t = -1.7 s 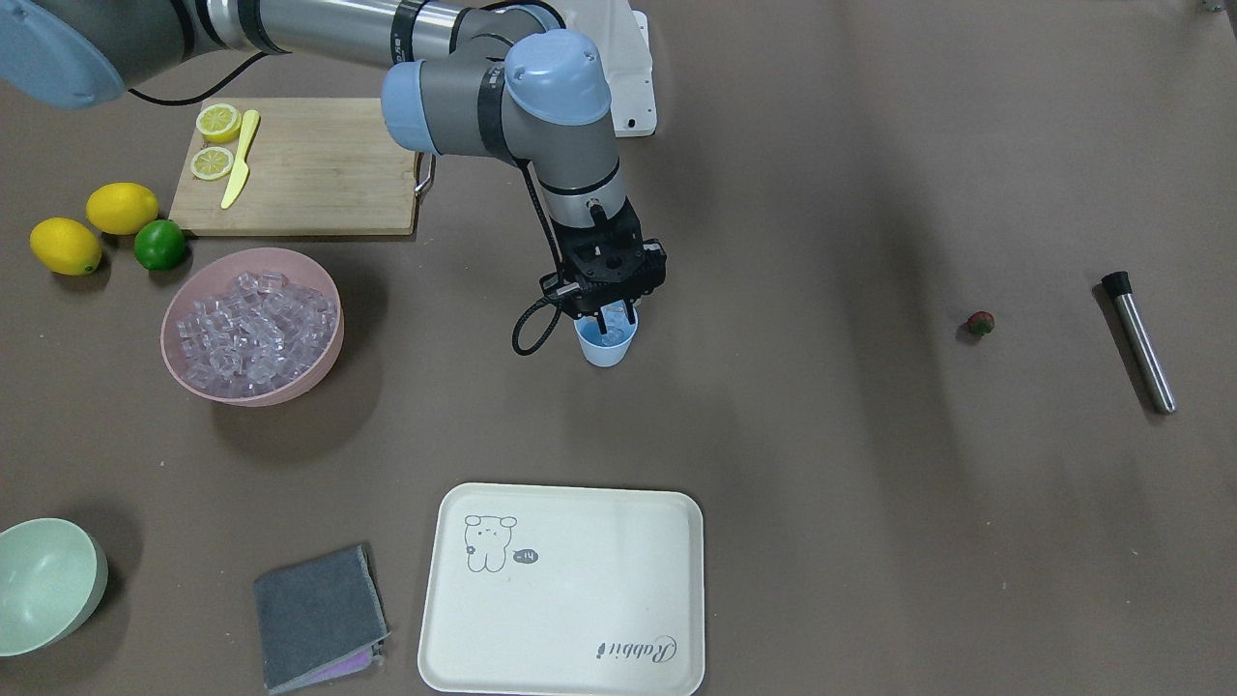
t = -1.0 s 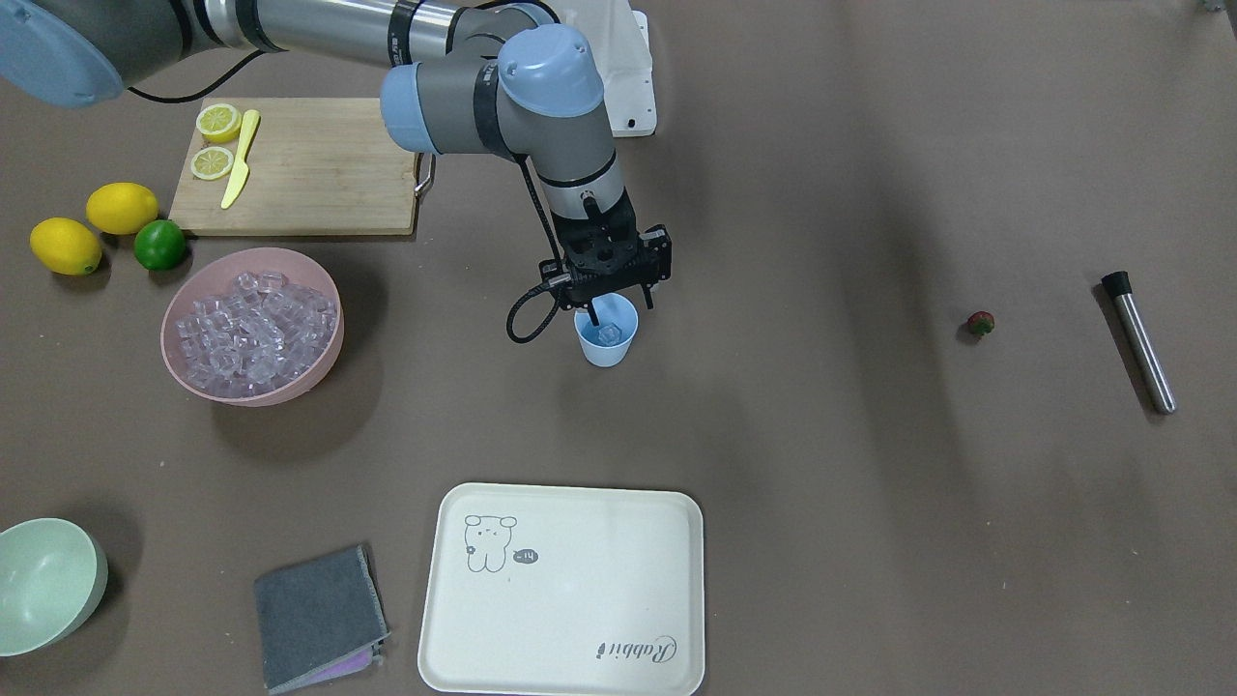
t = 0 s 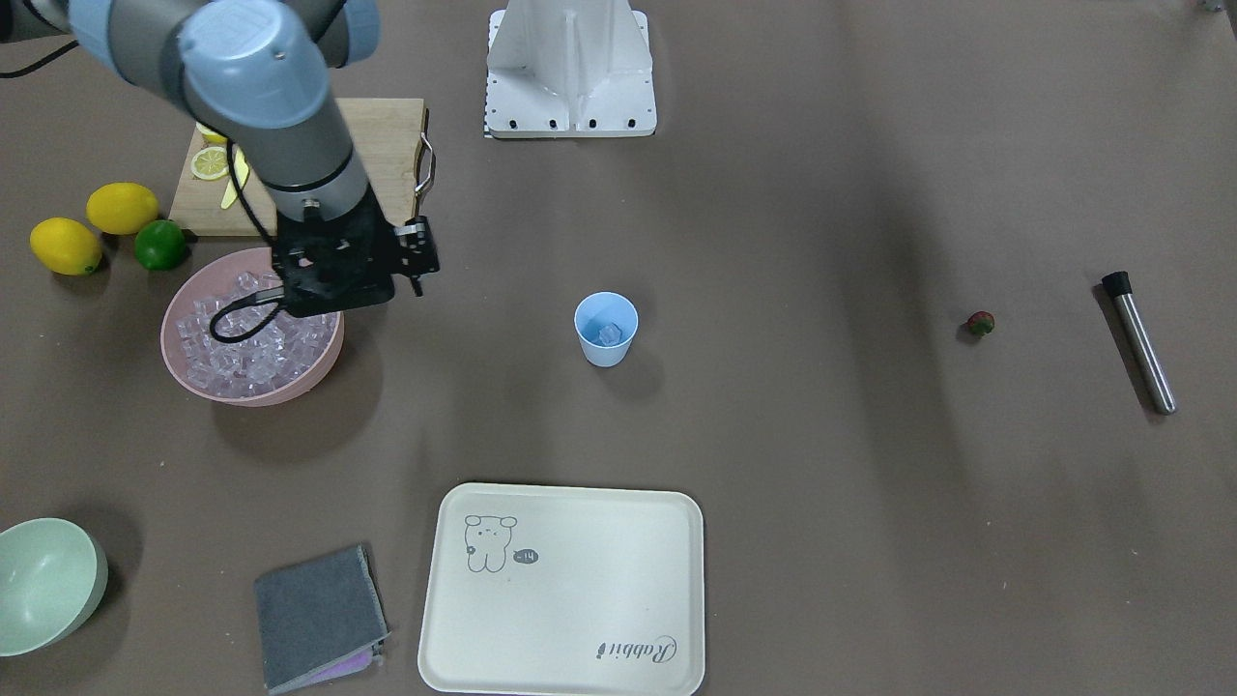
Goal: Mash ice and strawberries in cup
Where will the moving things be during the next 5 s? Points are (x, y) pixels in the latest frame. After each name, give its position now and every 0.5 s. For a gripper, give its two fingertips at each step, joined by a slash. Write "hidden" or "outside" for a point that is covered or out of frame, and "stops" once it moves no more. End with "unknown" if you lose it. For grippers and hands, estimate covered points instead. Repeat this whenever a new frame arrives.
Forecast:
robot's right gripper: (413, 289)/(341, 302) (307, 302)/(233, 310) (276, 312)/(202, 322) (273, 316)/(199, 326) (269, 298)/(193, 301) (276, 287)/(202, 289) (291, 286)/(218, 292) (295, 299)/(224, 307) (291, 303)/(220, 311) (286, 299)/(215, 310) (274, 293)/(203, 304)

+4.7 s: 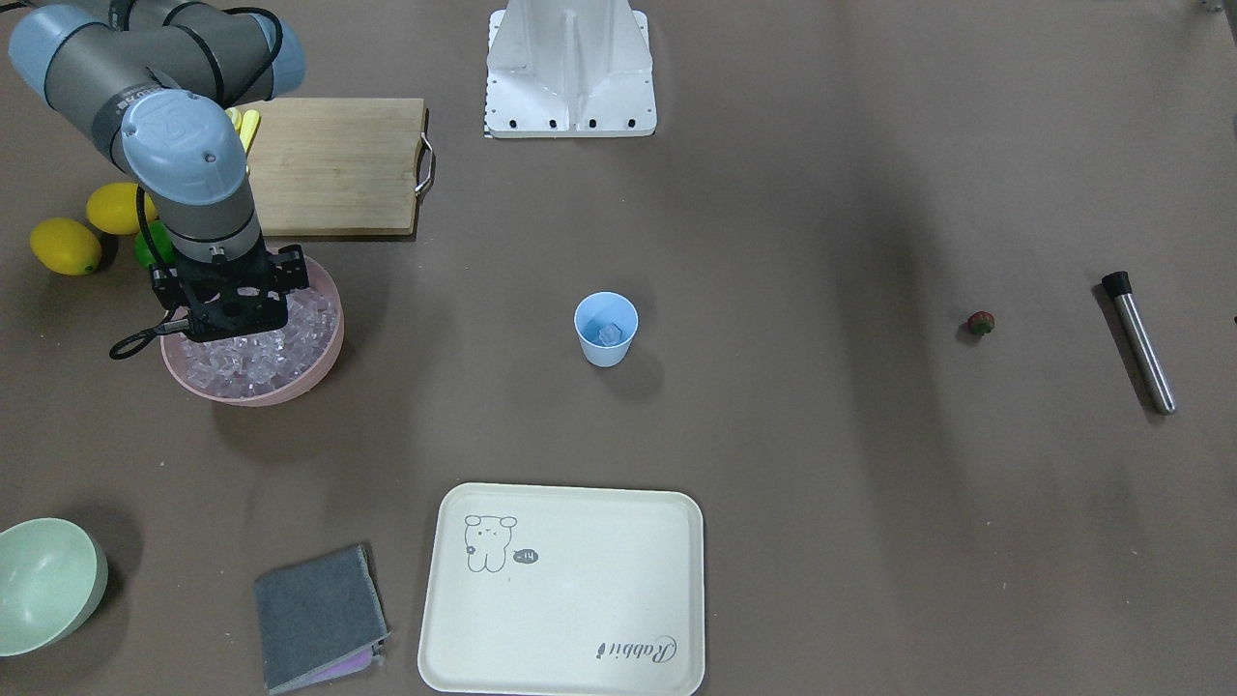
robot's right gripper: (279, 297)/(208, 308) (276, 290)/(206, 302) (274, 289)/(221, 299) (270, 291)/(225, 299) (261, 285)/(216, 295) (256, 281)/(213, 292) (250, 286)/(215, 297) (255, 289)/(220, 300) (260, 289)/(225, 300) (260, 289)/(226, 300) (251, 293)/(232, 299)

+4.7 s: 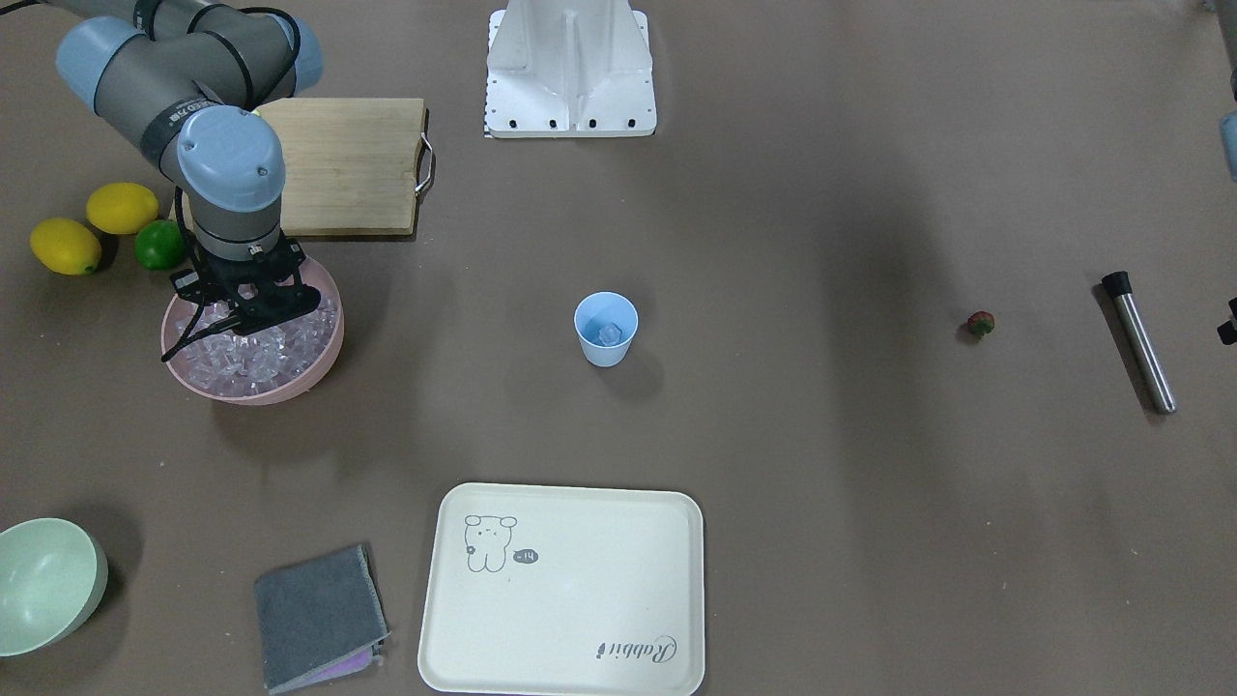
clear ice cube: hidden hidden hidden hidden hidden hidden (574, 331) (584, 330) (599, 329) stops
robot's left gripper: outside/(1223, 340) outside/(1223, 339) outside/(1223, 339) outside/(1223, 339) outside/(1223, 338) outside/(1223, 337) outside/(1222, 337) outside/(1222, 336) outside/(1222, 335) outside/(1222, 334) outside/(1186, 338)
robot's right gripper: (257, 290)/(228, 300) (249, 294)/(232, 299) (244, 296)/(227, 301) (261, 287)/(242, 292) (304, 281)/(286, 287) (425, 263)/(406, 268) (547, 312)/(530, 318) (597, 318)/(581, 325) (610, 308)/(594, 316) (633, 294)/(580, 320) (579, 301)/(511, 335)

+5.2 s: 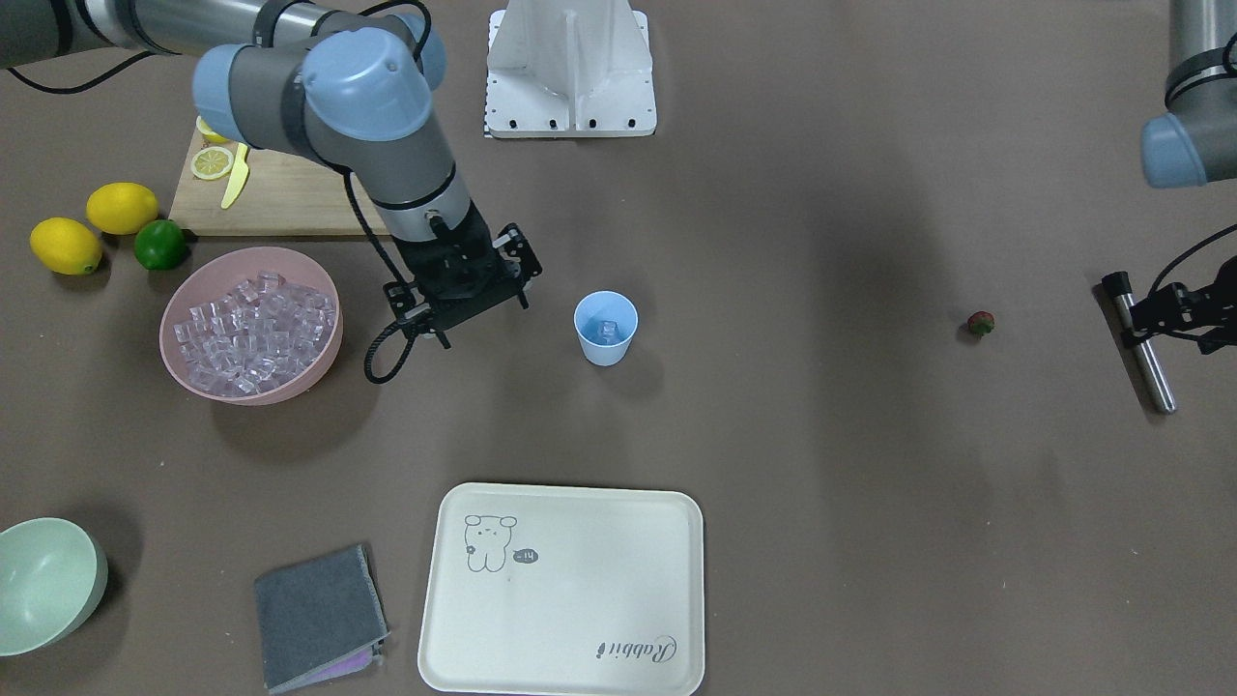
red strawberry: (980, 323) (980, 323) (980, 323) (980, 323) (980, 323) (979, 323) (937, 318) (895, 313) (841, 310) (757, 312) (672, 314)
robot's left gripper: (1199, 349)/(1129, 343) (1070, 347)/(1004, 337) (1023, 330)/(964, 315) (1007, 327)/(952, 311) (993, 328)/(956, 316) (986, 331)/(965, 322) (982, 335)/(961, 326) (940, 328)/(917, 318) (831, 306)/(806, 296) (733, 281)/(708, 269) (677, 307)/(654, 294)
robot's right gripper: (521, 306)/(451, 341) (378, 327)/(302, 364) (330, 336)/(251, 374) (306, 340)/(227, 378) (139, 352)/(50, 397) outside outside outside outside outside outside

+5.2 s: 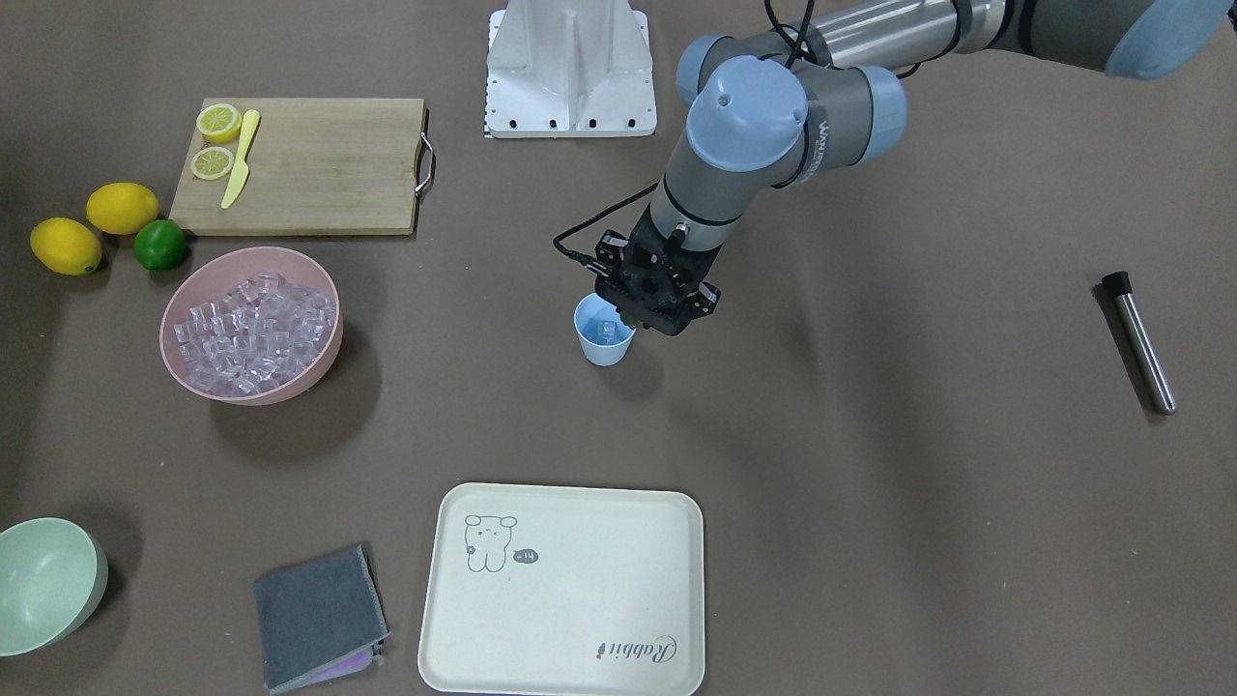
red strawberry: (630, 315) (618, 322) (605, 329) stops
robot's left gripper: (644, 321)/(622, 308) (617, 317)/(595, 305) (613, 323)/(581, 306) (667, 341)/(601, 313) (805, 374)/(741, 346) (1005, 404)/(939, 379) (1160, 409)/(1091, 398) (1211, 398)/(1143, 393) outside/(1179, 409) outside/(1207, 413) outside

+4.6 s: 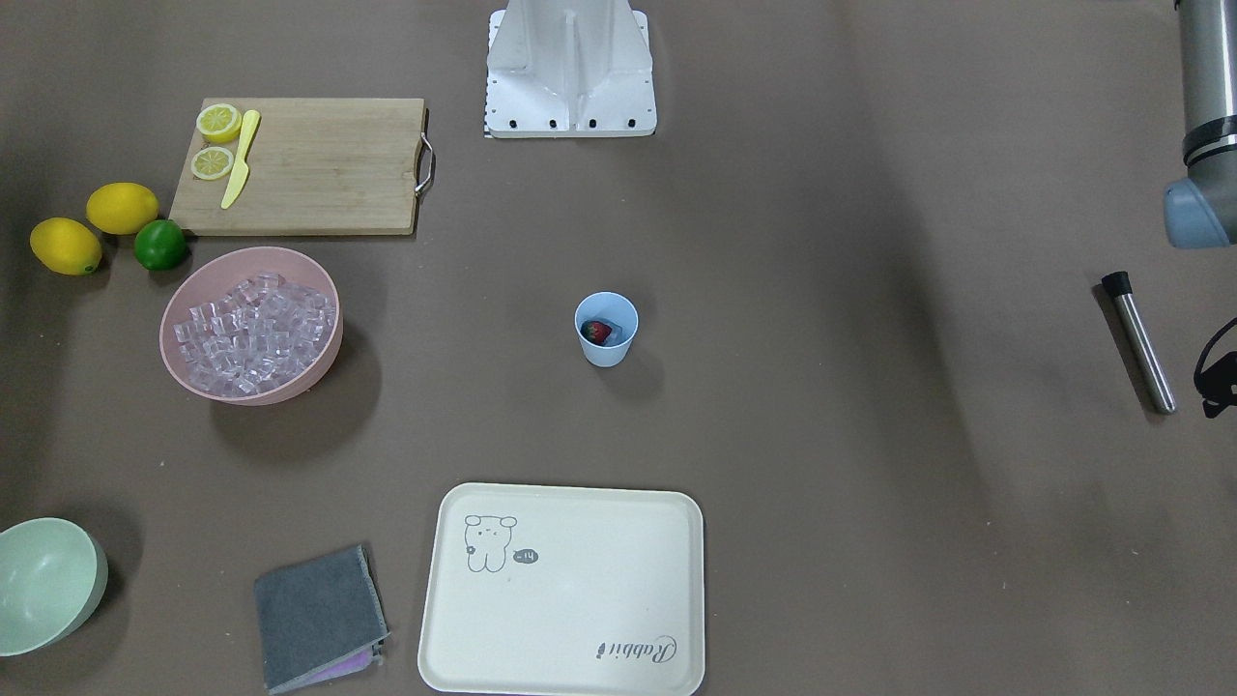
steel muddler with black tip: (1140, 342) (1140, 342) (1140, 342) (1140, 342) (1140, 342) (1140, 342) (1139, 342) (1134, 348) (1122, 363) (1054, 410) (939, 434)
robot's left gripper: outside/(1208, 413) outside outside/(1216, 404) outside/(1177, 402) (1207, 398)/(1145, 402) (1189, 399)/(1145, 402) (1173, 395)/(1133, 396) (1154, 392)/(1130, 392) (1140, 407)/(1120, 405) (1096, 475)/(1073, 470) (942, 502)/(918, 487)

